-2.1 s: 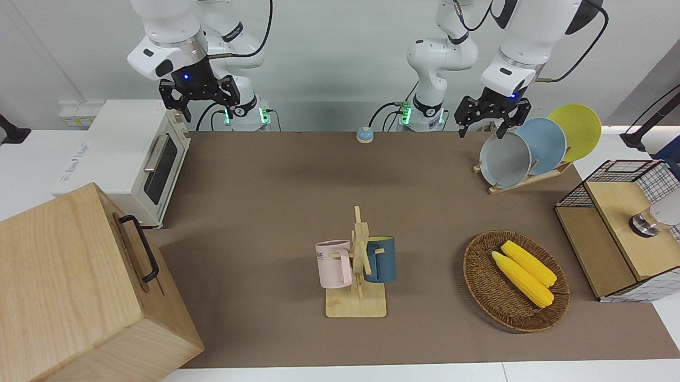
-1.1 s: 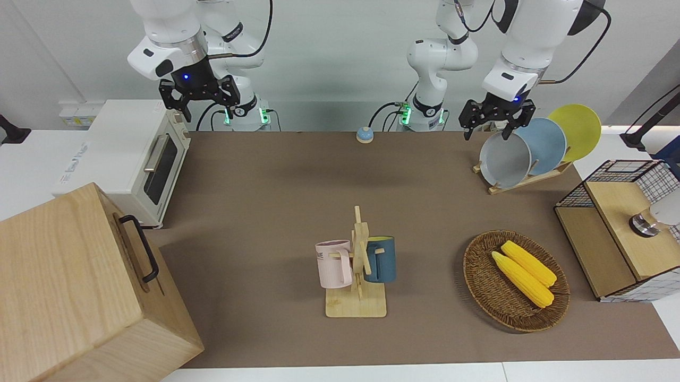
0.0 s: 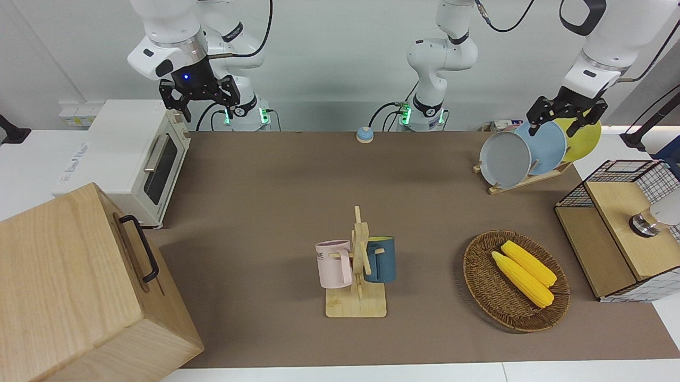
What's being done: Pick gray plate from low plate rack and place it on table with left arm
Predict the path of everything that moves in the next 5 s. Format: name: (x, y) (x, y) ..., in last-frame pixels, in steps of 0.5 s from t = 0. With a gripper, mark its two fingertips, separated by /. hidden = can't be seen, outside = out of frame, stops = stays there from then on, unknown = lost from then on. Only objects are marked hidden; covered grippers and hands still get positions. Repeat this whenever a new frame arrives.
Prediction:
gray plate: (506, 160) (506, 160) (506, 160) (506, 160) (506, 160) (506, 160) (506, 160) (505, 160) (505, 159) (510, 151) (511, 141)
robot's left gripper: (531, 134)/(567, 135) (532, 137)/(566, 137) (528, 141)/(561, 141) (521, 145)/(553, 145) (515, 149)/(546, 148) (512, 155)/(541, 154) (506, 158)/(534, 158) (509, 160)/(526, 160) (515, 160)/(519, 160) (520, 154)/(523, 154) (523, 143)/(526, 143)

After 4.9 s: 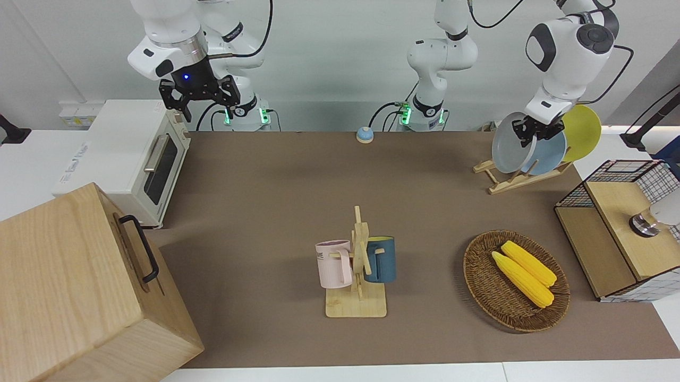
gray plate: (513, 142) (496, 137) (472, 135) (454, 135) (439, 141) (432, 150) (429, 155) (427, 160) (427, 163) (427, 167) (427, 170)
robot's left gripper: (524, 145)/(527, 145) (505, 139)/(508, 139) (482, 138)/(485, 138) (464, 140)/(467, 140) (449, 147)/(452, 147) (442, 156)/(444, 157) (436, 162)/(438, 163) (436, 166)/(438, 167) (435, 169)/(438, 170) (432, 168)/(442, 173) (432, 166)/(452, 176)

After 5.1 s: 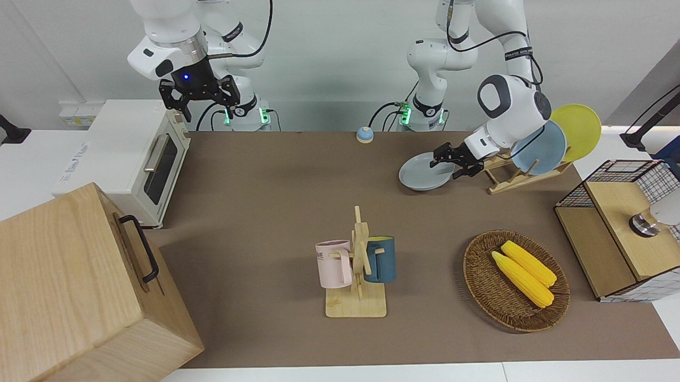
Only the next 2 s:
robot's left gripper: (432, 166)/(453, 177) (445, 169)/(469, 179) (465, 161)/(493, 168) (481, 147)/(512, 154) (496, 137)/(531, 142)

